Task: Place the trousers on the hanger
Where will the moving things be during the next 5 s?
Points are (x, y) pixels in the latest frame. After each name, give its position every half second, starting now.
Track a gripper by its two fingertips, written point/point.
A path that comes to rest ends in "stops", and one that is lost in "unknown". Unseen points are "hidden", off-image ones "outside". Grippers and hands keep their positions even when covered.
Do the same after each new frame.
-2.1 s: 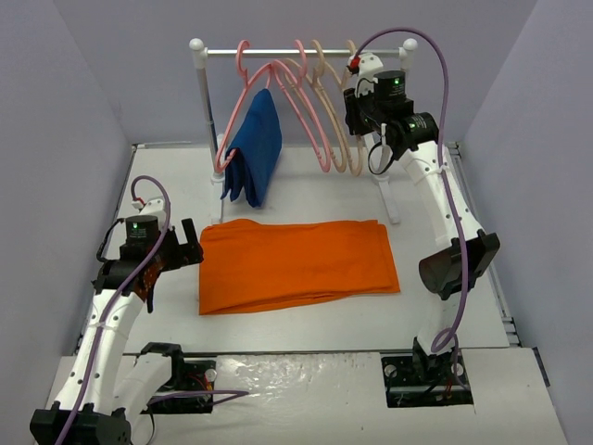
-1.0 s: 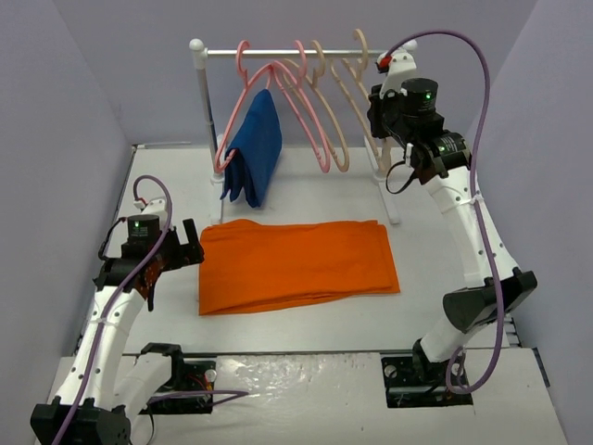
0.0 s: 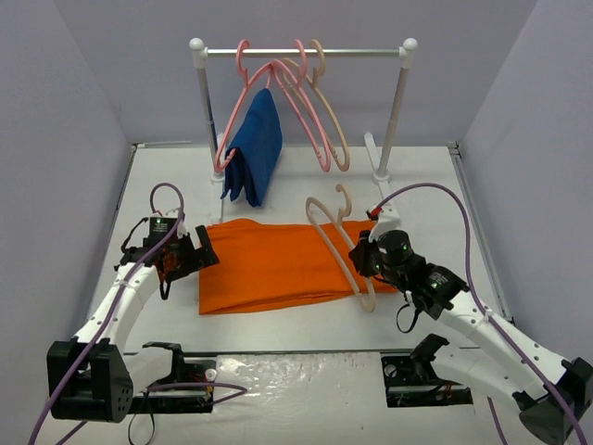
beige plastic hanger: (342, 246) (322, 251) (321, 252) (308, 252) (295, 249) (309, 254) (322, 252) (336, 253) (334, 257) stops
orange folded trousers: (296, 264) (296, 264) (296, 264) (306, 269) (314, 267) (330, 262) (339, 261) stops
robot's left gripper: (190, 271)/(217, 260) (192, 278)/(215, 266) (214, 261)/(215, 261) (230, 258)/(231, 258) (261, 249)/(261, 249) (298, 238)/(298, 238) (324, 239)/(324, 239) (330, 248)/(343, 247) (316, 237)/(338, 238) (307, 260)/(321, 265) (325, 279)/(336, 285)
robot's right gripper: (350, 254)/(350, 254) (334, 260)/(335, 260) (333, 260)/(333, 260) (318, 258)/(319, 258) (302, 257)/(302, 257) (318, 266)/(318, 265) (327, 264)/(328, 264) (344, 266)/(344, 266) (341, 268)/(341, 268) stops

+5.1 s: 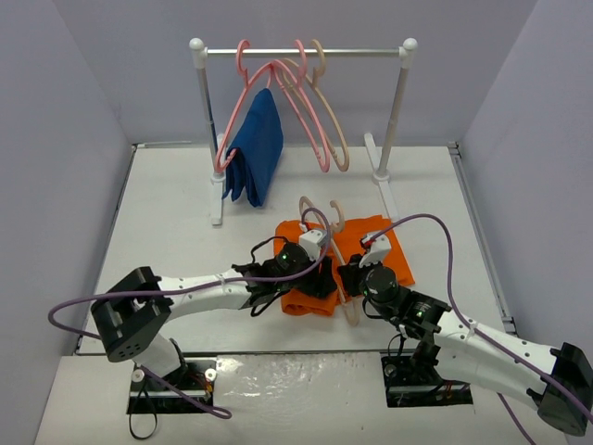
robot's left gripper: (329, 279)/(339, 284) (316, 256)/(328, 260) (296, 239)/(308, 242) (307, 237)/(318, 240) (312, 235)/(322, 237) (306, 226)/(322, 228) (299, 236)/(314, 241) (310, 290)/(325, 302) (312, 297)/(330, 314) (313, 298)/(326, 310) (315, 300)/(330, 314)

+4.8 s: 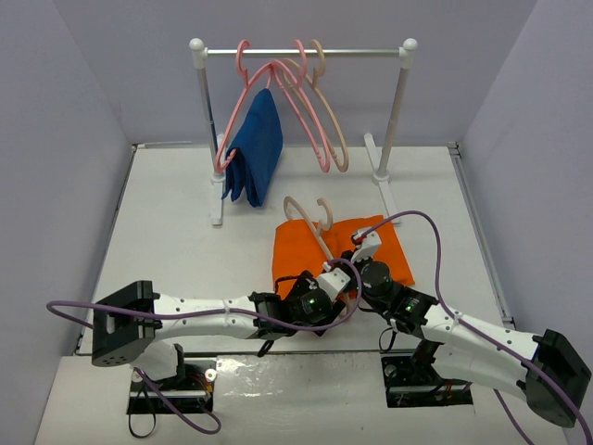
robot's left gripper: (315, 298)/(332, 314) (322, 306)/(324, 308) (325, 302)/(325, 302) (334, 278)/(334, 278) (333, 275)/(345, 280) (312, 268)/(334, 276) (312, 287)/(322, 290) (324, 284)/(333, 287) (282, 237)/(305, 250) (306, 228)/(321, 251) (313, 223)/(328, 245)

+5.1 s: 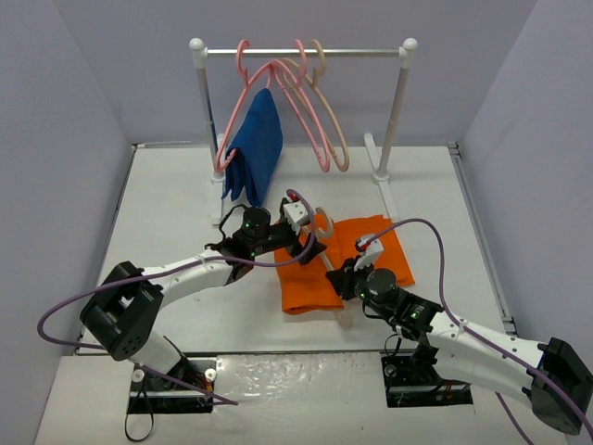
beige plastic hanger: (317, 261) (317, 261) (316, 261) (315, 261) (313, 261) (309, 263) (306, 263) (302, 263) (295, 263) (288, 259) (285, 257)
orange folded trousers: (337, 260) (337, 260) (337, 260) (337, 260) (337, 260) (336, 260) (334, 261) (332, 262) (330, 258) (325, 252) (324, 248)
robot's left gripper: (314, 223)/(329, 244) (320, 226)/(333, 244) (324, 227)/(333, 240) (328, 234)/(330, 238) (326, 240)/(328, 242) (316, 244)/(317, 247) (314, 245)/(315, 248) (314, 245)/(315, 248) (306, 246)/(307, 249) (291, 236)/(292, 239) (289, 238)/(290, 242)
robot's right gripper: (326, 274)/(327, 274) (326, 274)/(327, 274) (326, 274)/(327, 273) (326, 274)/(327, 273) (321, 276)/(330, 273) (329, 248)/(348, 245) (325, 262)/(342, 262) (317, 270)/(327, 270) (307, 265)/(307, 265) (293, 238)/(293, 238) (297, 235)/(297, 235)

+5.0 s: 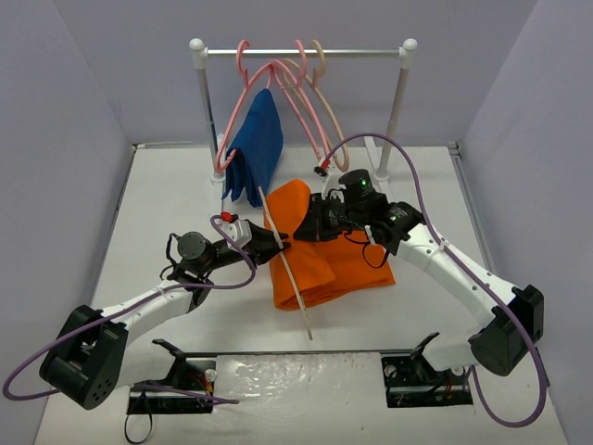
beige plastic hanger: (284, 257) (286, 262) (289, 261) (290, 260) (287, 252) (279, 264) (270, 277) (265, 280) (262, 281) (260, 281) (265, 245)
orange folded trousers: (323, 248) (328, 243) (331, 238) (332, 235) (326, 229) (321, 240) (309, 258) (301, 261) (297, 262) (297, 262) (284, 248)
robot's left gripper: (289, 238)/(290, 241) (289, 244)/(290, 247) (288, 241)/(289, 244) (286, 243)/(287, 246) (284, 232)/(285, 235) (273, 244)/(274, 247) (264, 254)/(266, 257) (259, 256)/(261, 258) (260, 257)/(262, 259) (257, 257)/(259, 259) (261, 229)/(263, 231)
robot's right gripper: (295, 235)/(295, 235) (308, 226)/(308, 226) (322, 214)/(323, 214) (343, 216)/(344, 216) (343, 195)/(343, 195) (347, 227)/(347, 227) (345, 239)/(345, 239) (339, 233)/(342, 233) (325, 219)/(338, 217) (312, 241)/(317, 240) (313, 220)/(327, 216)

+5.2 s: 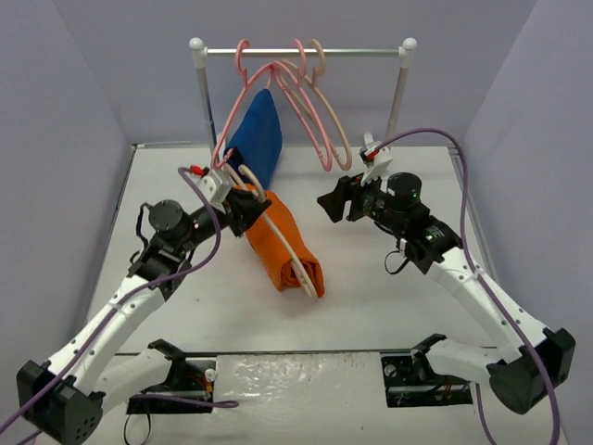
beige plastic hanger: (268, 228) (288, 190) (313, 192) (321, 185) (327, 188) (356, 225) (376, 237) (380, 227) (375, 178) (365, 137) (366, 124)
orange folded trousers: (279, 241) (274, 224) (306, 215) (305, 215) (314, 214) (337, 259) (352, 266) (352, 257) (355, 209) (350, 171) (350, 161)
robot's left gripper: (267, 195)/(269, 197) (300, 157)/(302, 160) (323, 159)/(325, 162) (329, 153)/(331, 156) (334, 155)/(336, 158) (297, 152)/(320, 175) (227, 182)/(256, 198) (195, 201)/(226, 212) (169, 212)/(202, 219) (158, 229)/(192, 232) (158, 230)/(192, 233)
robot's right gripper: (319, 199)/(335, 192) (328, 202)/(349, 186) (315, 209)/(333, 194) (321, 199)/(331, 191) (332, 194)/(333, 193) (361, 229)/(362, 229) (379, 236)/(379, 236) (386, 227)/(386, 227) (377, 176)/(378, 176) (367, 131)/(368, 131) (373, 101)/(373, 101)

